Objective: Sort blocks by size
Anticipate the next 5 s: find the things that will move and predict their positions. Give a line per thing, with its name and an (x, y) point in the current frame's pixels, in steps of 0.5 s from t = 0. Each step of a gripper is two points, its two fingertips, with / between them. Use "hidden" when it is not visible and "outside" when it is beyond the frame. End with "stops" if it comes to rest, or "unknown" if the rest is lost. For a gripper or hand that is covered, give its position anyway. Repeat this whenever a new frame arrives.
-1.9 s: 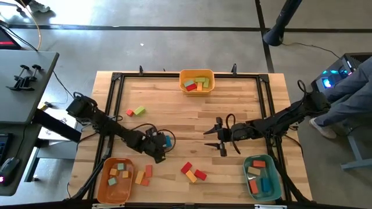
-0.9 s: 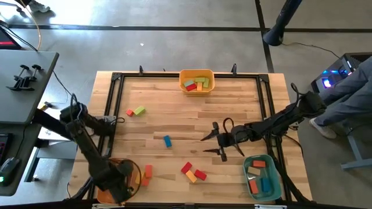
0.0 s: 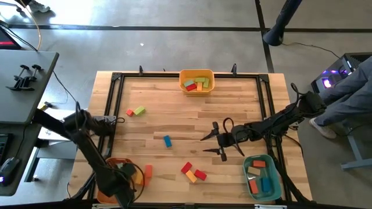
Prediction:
light green rectangular block: (139, 110) (139, 110) (139, 110) (139, 110) (139, 110) hidden hidden (178, 125) (185, 137) (194, 144) (201, 143)
robot's left gripper: (116, 174)/(121, 183) (140, 143)/(147, 151) (153, 135)/(157, 142) (157, 122)/(162, 127) (145, 106)/(152, 109) (137, 107)/(143, 111) (146, 113)/(148, 116) (181, 124)/(181, 128) (188, 139)/(188, 144) (193, 141)/(193, 147) (192, 136)/(193, 145)
robot's right gripper: (203, 150)/(200, 141) (202, 150)/(200, 141) (202, 150)/(200, 140) (201, 138)/(202, 129) (203, 140)/(203, 131) (203, 139)/(203, 130) (201, 140)/(201, 130) (195, 143)/(195, 134) (189, 145)/(188, 135) (187, 148)/(186, 142) (212, 150)/(211, 144)

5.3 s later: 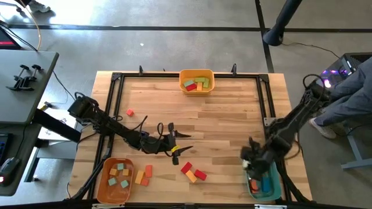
robot's left gripper: (192, 136)/(193, 145) (192, 136)/(193, 146) (192, 136)/(193, 146) (192, 136)/(193, 146) (192, 136)/(193, 145) (191, 140)/(193, 149) (182, 159)/(183, 169) (170, 158)/(173, 166) (173, 154)/(176, 162) (185, 153)/(187, 161) (193, 160)/(196, 168)
robot's right gripper: (243, 168)/(243, 163) (253, 178)/(254, 173) (252, 179)/(252, 174) (252, 172)/(253, 163) (237, 175)/(236, 165) (209, 162)/(208, 152) (205, 158)/(204, 148) (208, 161)/(205, 151) (205, 177)/(202, 168) (203, 179)/(203, 169) (204, 184)/(205, 174)

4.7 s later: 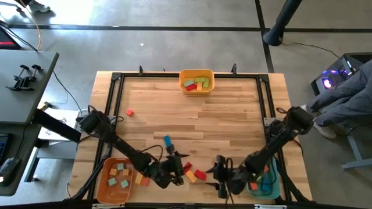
red rectangular block: (201, 175) (201, 175) (200, 174) (201, 172) (209, 174) (230, 179) (260, 176) (258, 164) (259, 165) (255, 166) (252, 167)
robot's left gripper: (189, 156)/(191, 164) (193, 162)/(196, 170) (192, 165)/(194, 174) stops
robot's right gripper: (205, 182)/(205, 172) (201, 184)/(202, 174) (199, 181)/(201, 172) (202, 177)/(205, 168) (203, 174)/(204, 169) (233, 184)/(233, 178) (268, 182)/(270, 177) (254, 170)/(258, 166) (258, 173)/(262, 169) (253, 171)/(257, 165) (251, 168)/(256, 162)

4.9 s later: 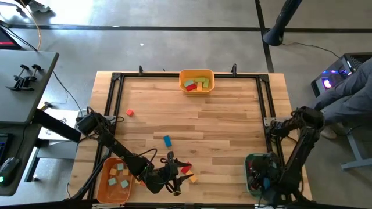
red rectangular block: (187, 168) (187, 168) (187, 168) (187, 166) (187, 163) (187, 158) (187, 158) (189, 158) (189, 156) (185, 143) (182, 131)
robot's left gripper: (192, 165)/(194, 174) (192, 164)/(194, 173) (191, 164)/(193, 172) (183, 160)/(187, 166) (186, 162)/(190, 167) (182, 154)/(186, 160) (182, 157)/(186, 164) (186, 155)/(190, 160) (187, 157)/(188, 161) (182, 151)/(182, 155) (178, 129)/(179, 133)
robot's right gripper: (251, 168)/(257, 161) (237, 176)/(239, 168) (211, 172)/(213, 163) (205, 162)/(206, 153) (205, 162)/(206, 153) (206, 162)/(207, 153) (206, 162)/(207, 154) (206, 162)/(207, 154) (202, 163)/(202, 154) (194, 154)/(193, 143) (183, 137)/(182, 126)

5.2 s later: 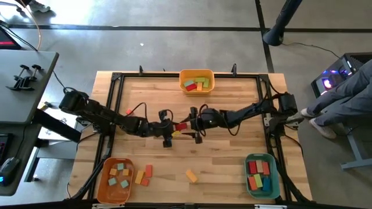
red rectangular block: (181, 127) (190, 109) (199, 92) (194, 82) (189, 81) stops
robot's left gripper: (179, 125)/(179, 129) (179, 124)/(180, 128) (173, 117)/(177, 122) (174, 116)/(178, 121) (174, 116)/(179, 121) (176, 126)/(179, 132) (172, 144)/(172, 151) (170, 135)/(171, 142) (175, 125)/(178, 131) (162, 137)/(161, 143) (177, 127)/(179, 134)
robot's right gripper: (182, 133)/(180, 123) (182, 128)/(181, 124) (205, 98)/(206, 93) (195, 85)/(196, 82) (192, 82)/(195, 74) (198, 93)/(201, 84) (200, 131)/(199, 121) (198, 130)/(198, 120) stops

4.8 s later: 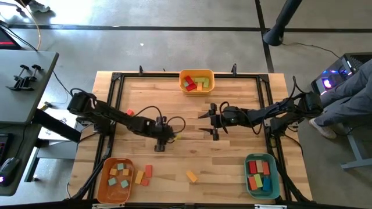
blue rectangular block: hidden (176, 132) (181, 129) (185, 127) (187, 127) (189, 130) (191, 133) (194, 129) (200, 119) (205, 109) (205, 99)
robot's left gripper: (169, 132)/(168, 139) (179, 128)/(178, 136) (182, 124)/(181, 132) (188, 125)/(188, 132) (187, 123)/(187, 131) (187, 130)/(187, 133) (190, 132)/(190, 136) (194, 131)/(195, 135) (193, 131)/(194, 135) (187, 130)/(188, 137) (185, 129)/(187, 136)
robot's right gripper: (198, 129)/(198, 119) (198, 129)/(198, 119) (199, 129)/(198, 119) (199, 129)/(198, 119) (199, 129)/(198, 119) (199, 134)/(198, 125) (196, 135)/(195, 126) (196, 140)/(194, 131) (194, 137)/(193, 132) (204, 123)/(204, 119) (206, 93)/(208, 89)

